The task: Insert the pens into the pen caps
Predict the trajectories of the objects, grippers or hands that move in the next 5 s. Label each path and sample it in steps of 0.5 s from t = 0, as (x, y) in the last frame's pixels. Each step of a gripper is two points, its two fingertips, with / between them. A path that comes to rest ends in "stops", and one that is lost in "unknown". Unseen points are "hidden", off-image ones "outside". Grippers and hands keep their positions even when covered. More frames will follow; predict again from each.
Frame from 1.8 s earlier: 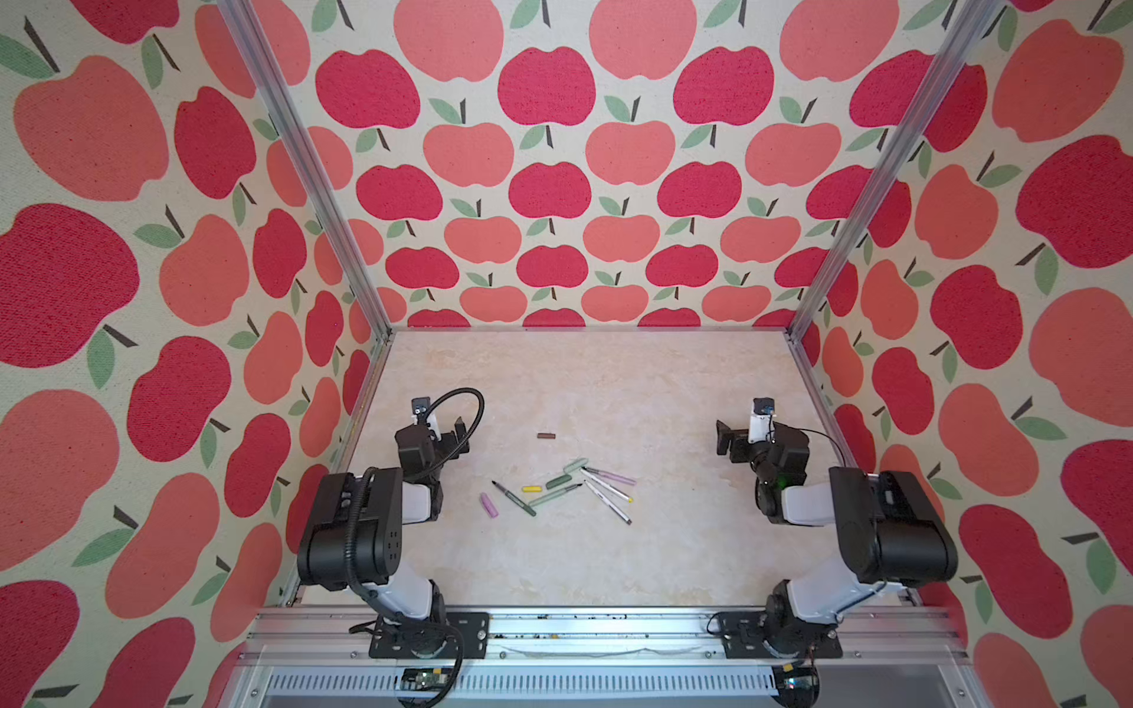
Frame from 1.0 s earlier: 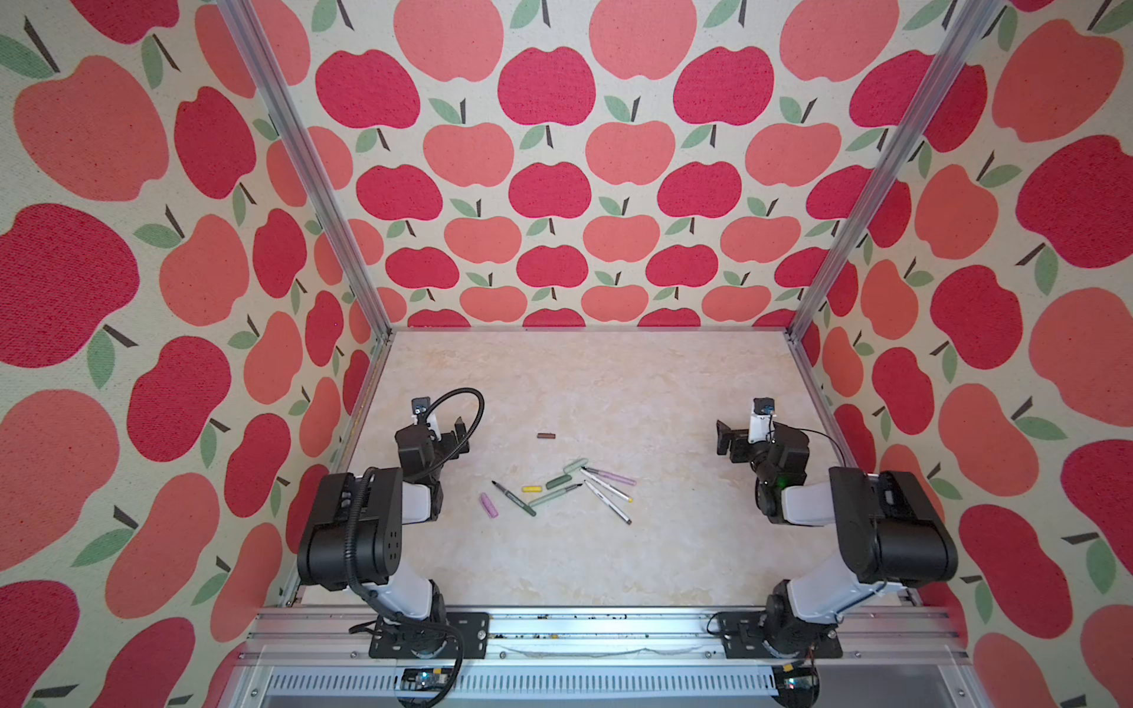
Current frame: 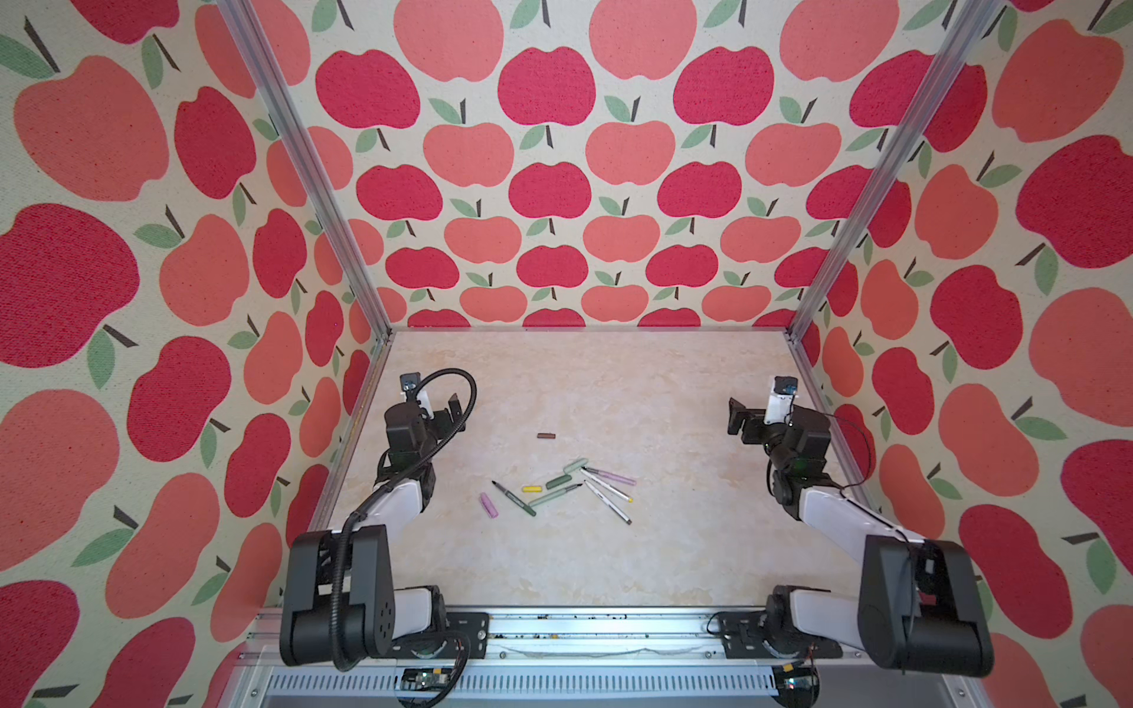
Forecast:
dark green pen: (515, 499) (515, 499) (515, 499) (515, 499) (515, 499) (515, 499) (514, 498) (511, 497) (516, 471) (533, 420) (530, 419)
left gripper: (455, 395)/(464, 423) (462, 382)/(466, 411) (459, 439)/(464, 466) (461, 462)/(464, 490) (464, 471)/(466, 498) (468, 470)/(468, 496) (470, 469)/(470, 495) (472, 468)/(470, 493) (484, 465)/(481, 486) (513, 462)/(510, 471) (538, 453)/(536, 460)
right gripper: (729, 398)/(729, 432) (710, 381)/(719, 412) (591, 434)/(612, 453) (522, 467)/(540, 485) (493, 482)/(509, 499) (492, 484)/(508, 502) (494, 486)/(508, 501) (497, 488)/(507, 498) (506, 461)/(512, 468) (524, 406)/(526, 413) (521, 405)/(522, 412)

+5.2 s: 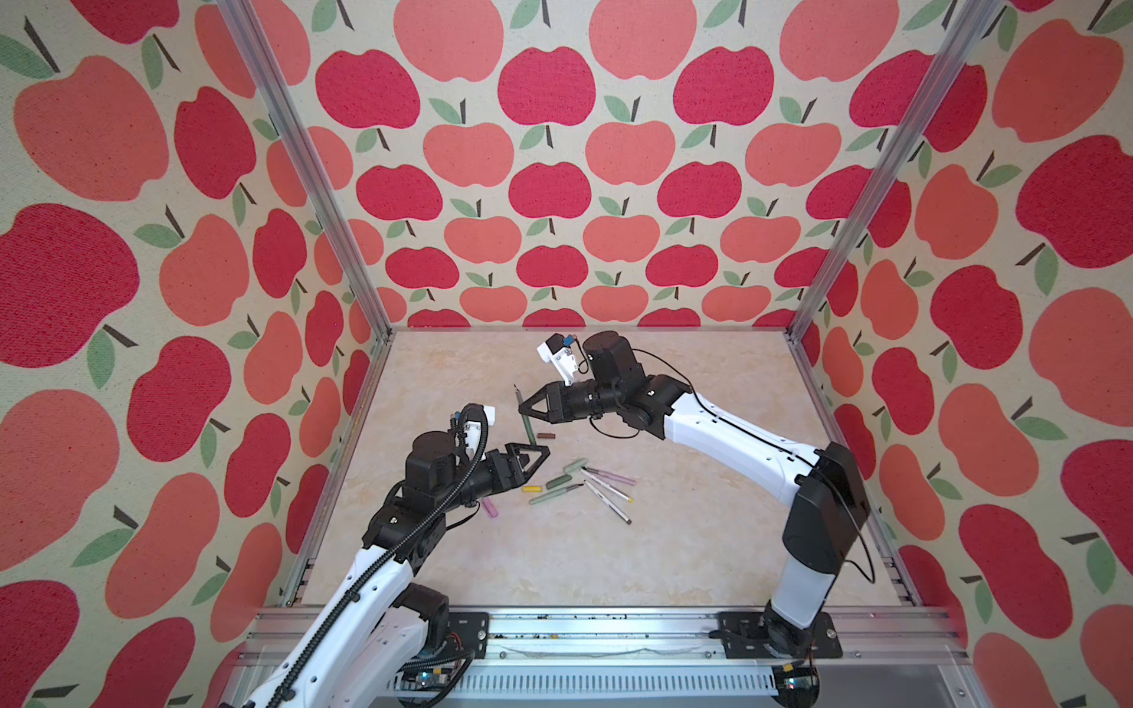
dark green pen: (528, 419) (521, 427) (519, 432) (520, 434) (522, 435) (513, 452) (500, 481) (503, 506) (511, 513) stops
left gripper: (549, 448)/(547, 455) (544, 439)/(544, 446) (540, 437)/(540, 444) (536, 436)/(536, 442) (535, 435)/(535, 441) (526, 452)/(526, 458) (513, 479)/(513, 486) (515, 506)/(515, 512) (522, 513)/(522, 520) stops
right gripper: (519, 405)/(519, 412) (512, 411)/(513, 418) (510, 418)/(512, 425) (512, 420)/(514, 427) (513, 421)/(515, 429) (519, 434)/(525, 444) (528, 456)/(537, 468) (539, 475)/(550, 487) stops

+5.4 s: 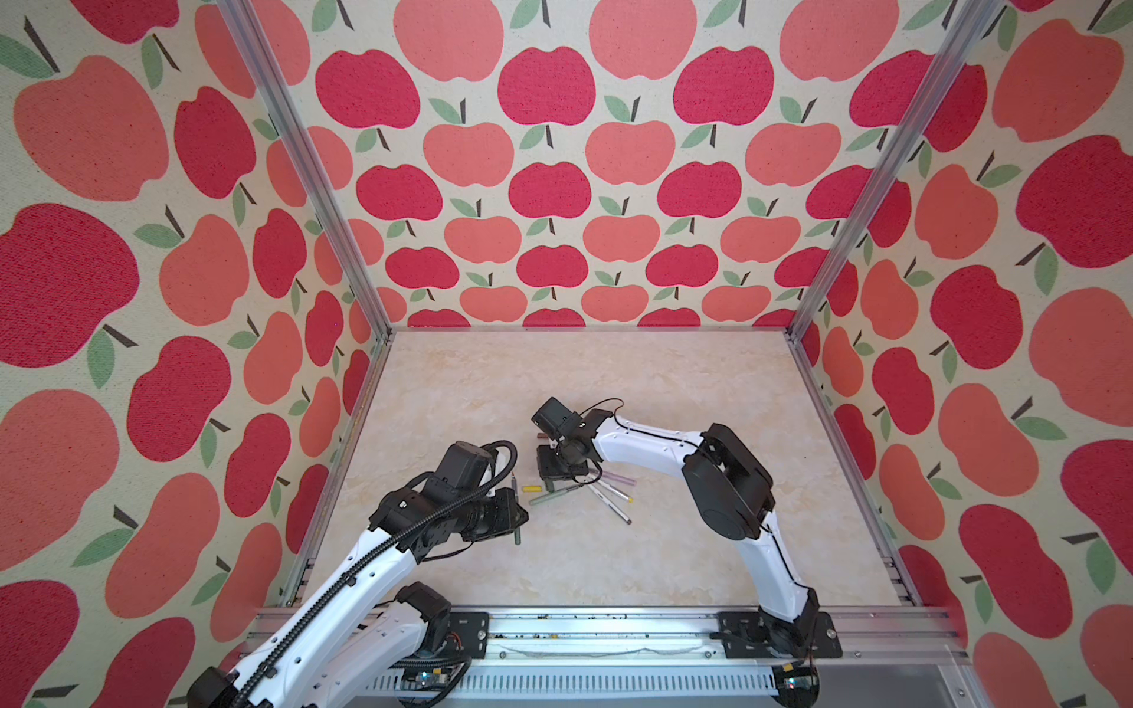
dark green pen: (517, 512) (518, 510) (521, 508) (542, 497) (561, 480) (565, 473) (565, 471) (565, 470) (564, 469) (560, 468) (554, 466)
dark green pen cap: (549, 481) (550, 483) (552, 483) (567, 438) (574, 409) (565, 411) (561, 416) (561, 419) (559, 425) (556, 426) (551, 430)
left gripper: (528, 513)/(528, 520) (529, 512)/(529, 519) (531, 510)/(531, 517) (554, 498)/(554, 505) (574, 483)/(574, 490) (577, 476)/(577, 483) (579, 474)/(579, 481) (579, 474)/(579, 481) (577, 472)/(577, 479) (574, 470)/(574, 477) (567, 467)/(567, 474)
right gripper: (542, 476)/(554, 480) (543, 479)/(554, 480) (545, 480)/(556, 480) (562, 430)/(567, 437) (568, 398)/(570, 407) (561, 402)/(563, 409) (558, 405)/(559, 412) (557, 409)/(559, 416) (554, 414)/(556, 421) (554, 417)/(556, 424) (554, 430)/(557, 438)

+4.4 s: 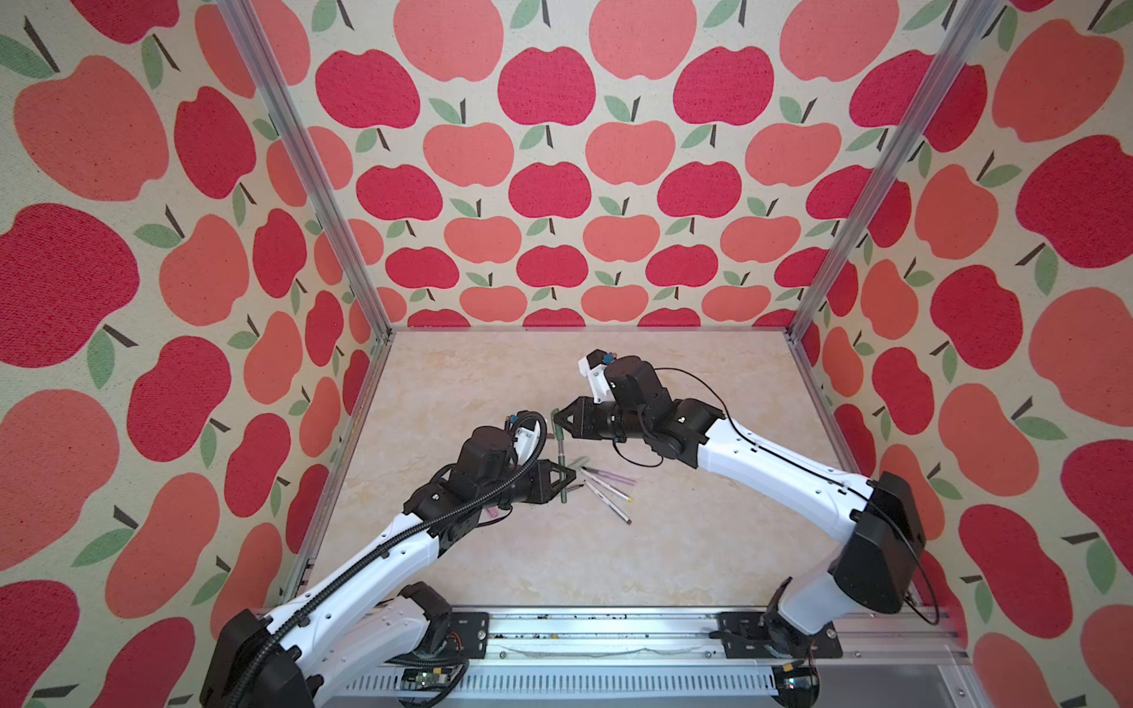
right gripper: (554, 414)/(556, 421) (554, 427)/(557, 435) (555, 436)/(559, 445) (561, 431)/(564, 440) (566, 427)/(570, 435) (549, 419)/(553, 430) stops

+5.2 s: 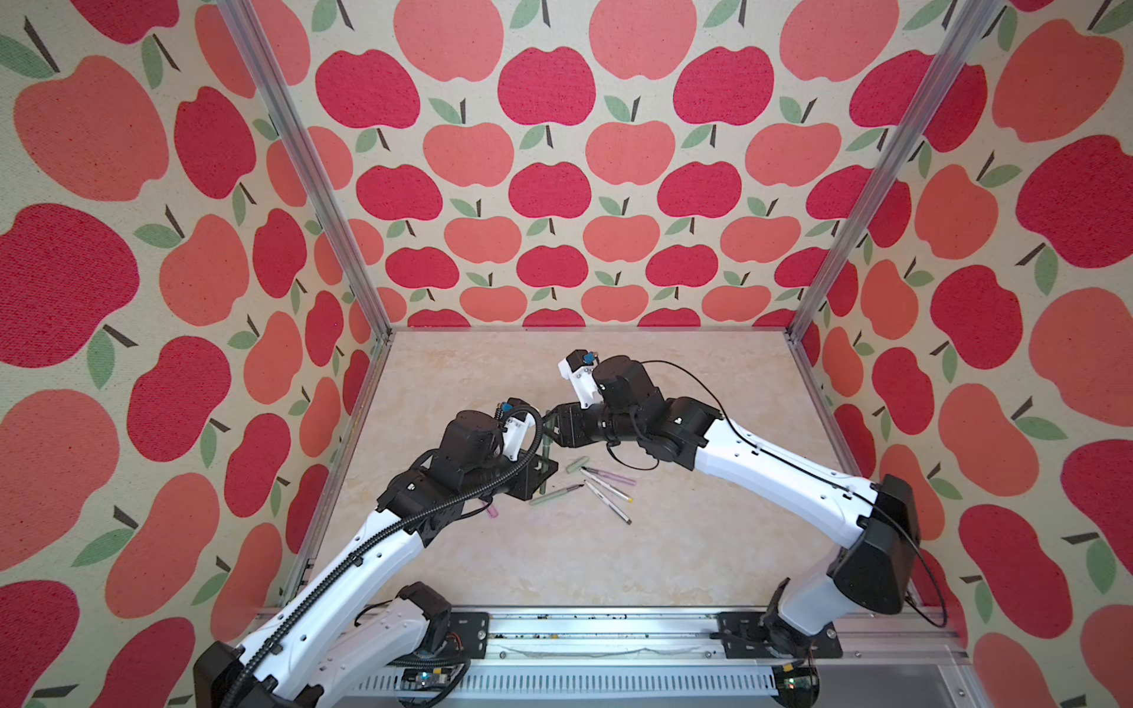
dark green pen: (545, 460) (545, 457) (540, 434) (538, 419) (536, 412) (535, 411) (534, 412) (529, 421) (528, 428) (538, 432) (546, 430)
dark green pen cap: (549, 427) (548, 423) (544, 400) (544, 384) (542, 377) (540, 375) (539, 377) (531, 386) (528, 394) (538, 396) (548, 395)
left gripper: (558, 462)/(558, 469) (557, 459)/(557, 466) (554, 435)/(554, 442) (552, 421)/(552, 428) (551, 414)/(551, 421) (547, 411)/(547, 418) (546, 412)/(546, 419) (542, 421)/(542, 428) (541, 427)/(541, 435) (550, 430)/(550, 437) (555, 429)/(555, 437)
right gripper: (540, 418)/(544, 427) (540, 414)/(541, 423) (533, 391)/(536, 400) (535, 375)/(538, 384) (531, 370)/(535, 379) (530, 368)/(533, 377) (528, 373)/(532, 382) (523, 397)/(526, 406) (520, 414)/(524, 423) (525, 414)/(529, 421) (532, 411)/(535, 420)

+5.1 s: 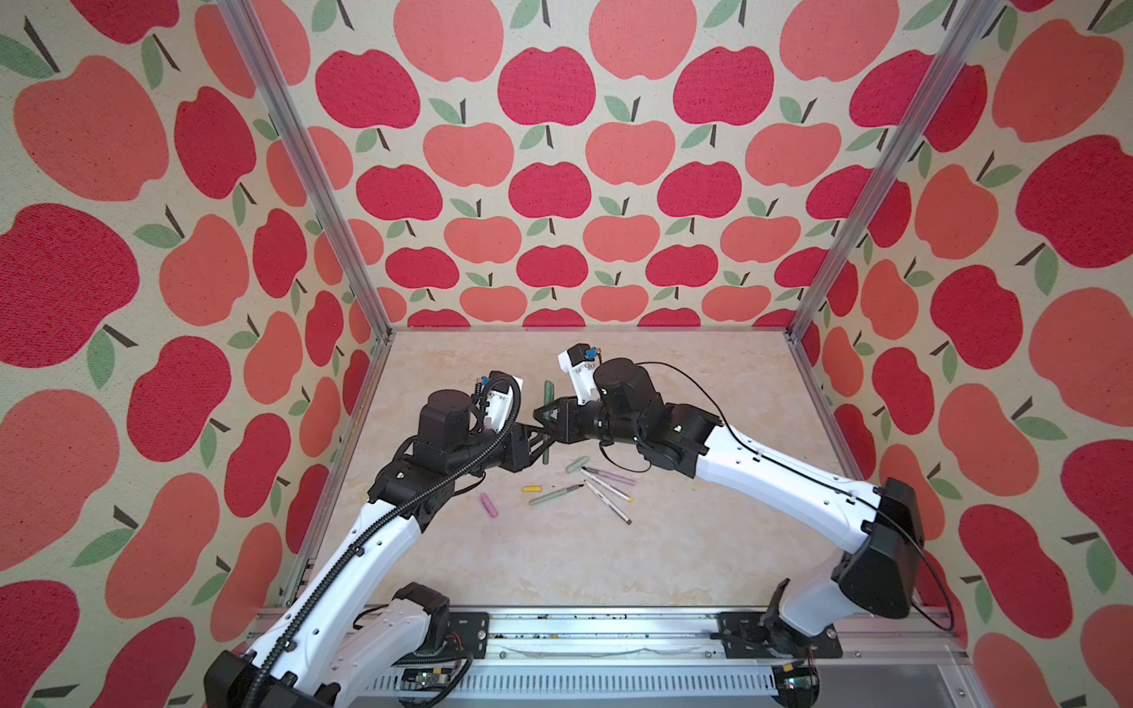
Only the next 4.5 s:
dark green pen: (547, 430) (597, 429) (644, 430) (643, 424) (642, 419) (639, 419) (639, 421) (639, 421) hidden (639, 421)
dark green pen cap: (549, 395) (596, 402) (641, 409) (639, 406) (639, 404) (636, 404) (635, 404) hidden hidden (635, 404)
left gripper: (556, 428)/(556, 437) (556, 432)/(555, 440) (552, 439)/(551, 448) (553, 442)/(551, 450) (554, 442)/(552, 451) (556, 436)/(554, 445) (536, 427)/(533, 439) (508, 443)/(506, 464) (497, 467)/(492, 500) (498, 465)/(494, 496)
right gripper: (533, 411)/(536, 419) (587, 415)/(591, 421) (637, 421)/(646, 425) (635, 415)/(644, 418) (635, 409)/(644, 412) (634, 409)/(646, 412) (624, 376)/(635, 389) (597, 428)/(613, 445) (597, 467)/(616, 486) (591, 479)/(612, 498)

